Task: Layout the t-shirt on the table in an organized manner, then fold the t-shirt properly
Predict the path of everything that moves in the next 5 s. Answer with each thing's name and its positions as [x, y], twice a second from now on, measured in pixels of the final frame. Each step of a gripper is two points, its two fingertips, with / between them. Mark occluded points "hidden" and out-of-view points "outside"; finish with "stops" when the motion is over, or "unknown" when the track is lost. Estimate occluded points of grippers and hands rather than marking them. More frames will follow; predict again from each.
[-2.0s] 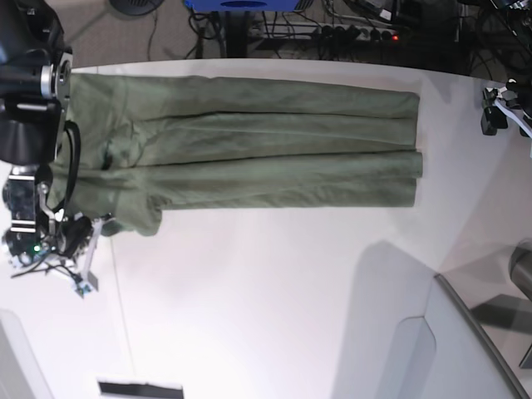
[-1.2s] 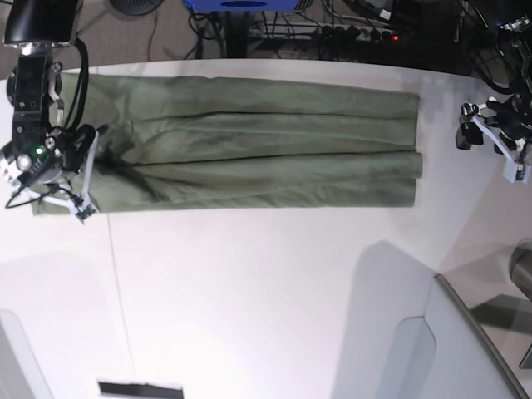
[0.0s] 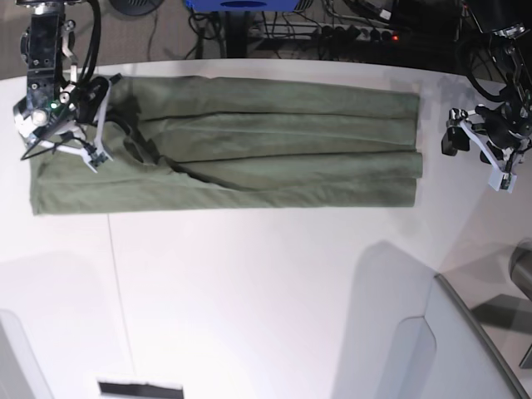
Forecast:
green t-shirt: [219, 144] [219, 144] [219, 144] [219, 144] [219, 144] [219, 144] [219, 144] [219, 144] [219, 144] [219, 143] [237, 143]
robot's left gripper: [479, 160]/[446, 153] [480, 155]/[446, 147] [479, 120]/[447, 114] [467, 125]/[455, 123] [474, 155]/[454, 155] [438, 145]/[408, 148] [419, 150]/[392, 156] [404, 152]/[388, 157] [399, 153]/[387, 155] [394, 156]/[393, 156] [424, 161]/[423, 161]
robot's right gripper: [100, 119]/[98, 120] [97, 118]/[94, 120] [132, 181]/[129, 182] [167, 140]/[164, 141] [160, 166]/[157, 168] [167, 150]/[164, 152] stops

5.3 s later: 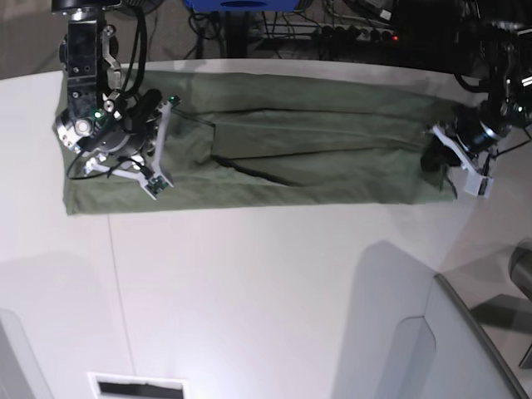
green t-shirt: [251, 142] [235, 141] [218, 140] [202, 140] stops
robot's left gripper: [425, 169]/[424, 168] [338, 176]/[337, 176] [276, 169]/[274, 168] [262, 166]/[261, 165] [254, 164]/[253, 164] [250, 164]/[249, 163] [244, 168]/[243, 167] [245, 162]/[243, 161] [229, 162]/[215, 155] [199, 165]/[185, 157] [182, 189]/[181, 188]
robot's right gripper: [166, 152]/[163, 154] [133, 164]/[130, 165] [122, 163]/[118, 165] stops

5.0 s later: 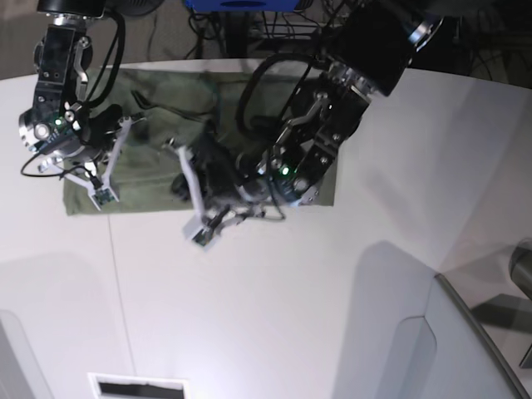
robot's left gripper: [182, 189]/[181, 188] [282, 165]/[282, 165] [252, 174]/[252, 174] [210, 218]/[210, 218] [363, 207]/[363, 207] [442, 168]/[441, 168] [441, 169]/[441, 169] [441, 158]/[440, 158] [444, 158]/[444, 158] [444, 151]/[444, 151] [444, 150]/[444, 150]
robot's right gripper: [122, 162]/[119, 164] [123, 166]/[119, 167] [122, 167]/[118, 168] [121, 166]/[118, 167] [189, 156]/[185, 158] [244, 104]/[241, 106] [220, 133]/[216, 135] [95, 212]/[63, 199] [74, 176]/[55, 160] [91, 165]/[71, 149] [120, 166]/[102, 152]

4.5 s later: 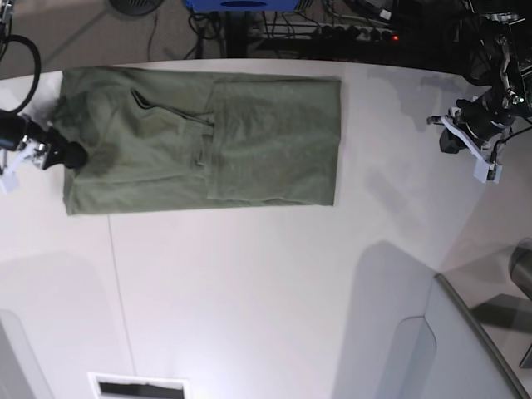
green t-shirt: [199, 140] [199, 140] [203, 139] [204, 138] [216, 143] [233, 147] [253, 145] [270, 144] [275, 142] [280, 141] [281, 141]
robot's left gripper: [444, 151]/[444, 151] [444, 150]/[444, 150] [443, 151]/[443, 151] [442, 134]/[442, 134] [446, 117]/[446, 117] [447, 121]/[447, 121] [447, 121]/[447, 121] [447, 121]/[447, 121] [447, 121]/[447, 121] [445, 121]/[445, 121] [382, 144]/[382, 144]
robot's right gripper: [91, 165]/[71, 149] [120, 166]/[102, 152] [118, 147]/[110, 141] [117, 150]/[113, 147] [109, 168]/[109, 167] [185, 166]/[183, 165] [244, 171]/[242, 170] [275, 160]/[273, 159] [289, 159]/[287, 159] [287, 168]/[284, 168] [287, 168]/[285, 167]

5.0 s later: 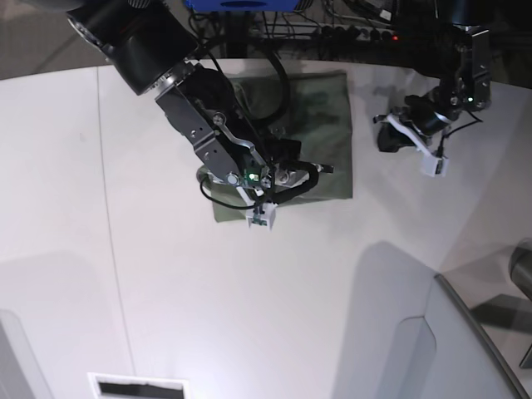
robot's left gripper: [382, 144]/[382, 144] [340, 145]/[340, 145] [338, 151]/[338, 151] [336, 155]/[336, 155] [442, 146]/[442, 146] [491, 133]/[490, 133] [491, 136]/[491, 136] outside outside outside outside
robot's right gripper: [287, 168]/[285, 167] [288, 168]/[285, 167] [296, 167]/[293, 167] [301, 171]/[291, 169] [313, 168]/[297, 167] [347, 155]/[323, 155] [366, 134]/[344, 140] [338, 174]/[314, 175] [255, 167]/[254, 166] [282, 179]/[282, 179] [313, 209]/[312, 209]

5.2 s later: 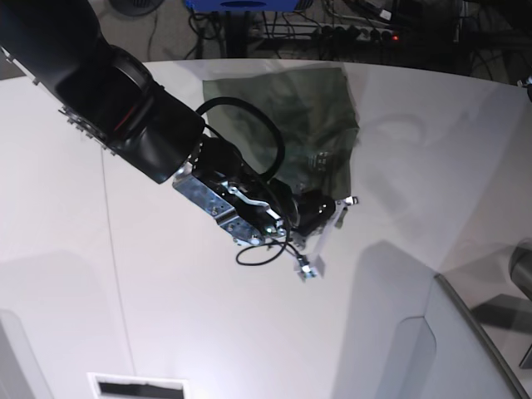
green t-shirt: [281, 143] [281, 144] [281, 145] [281, 145] [281, 145] [281, 145] [297, 136] stops
robot's left gripper: outside [524, 103]/[524, 103] [523, 112]/[523, 112] [524, 113]/[523, 113] [515, 114]/[515, 114] [516, 118]/[516, 118] [506, 124]/[506, 124] [506, 131]/[506, 131] [477, 140]/[477, 140] [338, 152]/[338, 152] [334, 98]/[334, 98]
robot's right gripper: [326, 219]/[326, 219] [319, 177]/[316, 178] [357, 117]/[320, 136] [358, 125]/[323, 143] [353, 119]/[320, 139] [343, 126]/[333, 131] [362, 107]/[361, 108] [361, 95]/[347, 105] [333, 192]/[326, 194] [183, 215]/[183, 215] [146, 201]/[146, 201]

